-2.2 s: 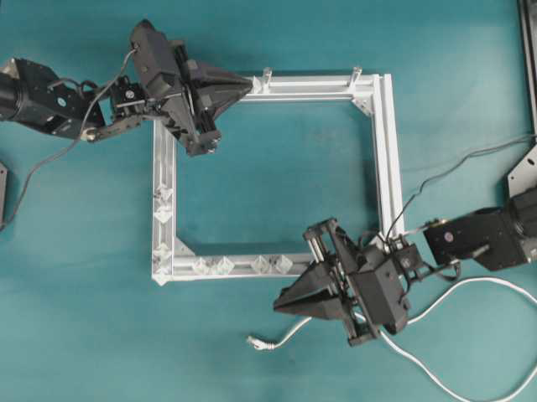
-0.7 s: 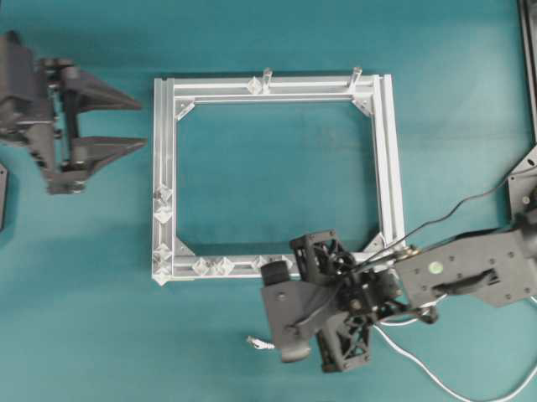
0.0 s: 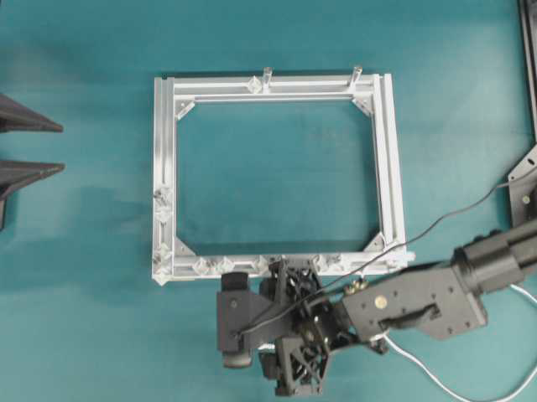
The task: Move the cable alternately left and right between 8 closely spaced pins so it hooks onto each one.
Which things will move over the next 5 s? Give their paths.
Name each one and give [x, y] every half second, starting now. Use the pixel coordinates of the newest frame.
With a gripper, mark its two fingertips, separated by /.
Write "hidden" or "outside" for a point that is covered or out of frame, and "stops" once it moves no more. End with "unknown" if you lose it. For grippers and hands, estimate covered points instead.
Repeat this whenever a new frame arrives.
white cable: [422, 327] [422, 327] [422, 327] [425, 328] [428, 328] [431, 329] [442, 330] [453, 331] [453, 329] [451, 326] [450, 324]
robot's right gripper: [252, 361]/[255, 310] [251, 365]/[256, 316] [248, 364]/[253, 317] [252, 351]/[253, 340] [254, 365]/[255, 354] [276, 333]/[281, 324] [320, 325]/[329, 319] [356, 300]/[366, 296] [350, 278]/[360, 275] [347, 257]/[357, 255] [346, 254]/[357, 252]

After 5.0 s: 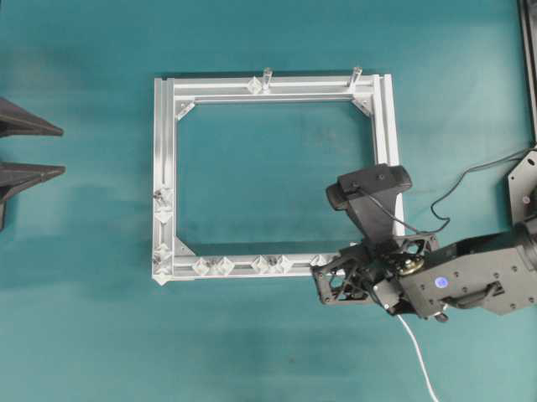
white cable: [450, 324] [447, 322] [442, 314] [436, 308] [431, 306] [431, 310] [430, 313] [429, 313] [429, 313] [428, 312] [425, 305]
robot's right gripper: [346, 254]/[357, 252] [348, 247]/[358, 246] [348, 198]/[358, 198] [321, 187]/[331, 187] [300, 190]/[309, 190] [293, 217]/[303, 216] [286, 253]/[296, 252] [290, 266]/[300, 265] [291, 265]/[301, 265] [291, 268]/[301, 267] [294, 299]/[304, 298]

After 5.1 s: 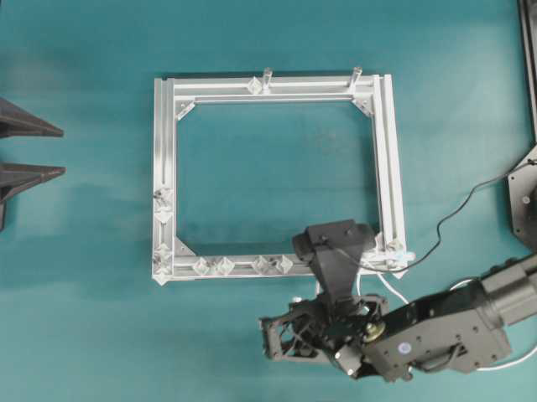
white cable: [424, 303] [417, 300] [411, 297] [409, 296] [409, 296] [409, 296] [409, 296] [409, 296] [409, 295] [403, 290] [397, 283]
robot's right gripper: [290, 308]/[300, 307] [271, 321]/[281, 320] [237, 306]/[247, 305] [223, 281]/[233, 280] [222, 261]/[232, 260] [224, 254]/[234, 253] [224, 254]/[234, 253] [224, 254]/[234, 253] [228, 245]/[238, 244] [225, 206]/[235, 205] [215, 191]/[225, 190]

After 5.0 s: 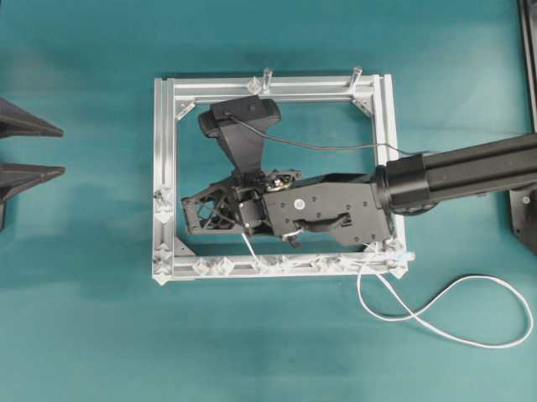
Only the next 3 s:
white cable: [397, 283] [385, 280] [383, 283] [385, 287] stops
robot's right gripper: [215, 191]/[225, 190] [179, 192]/[189, 191] [171, 207]/[181, 205] [164, 239]/[174, 237] [169, 259]/[179, 256] stops

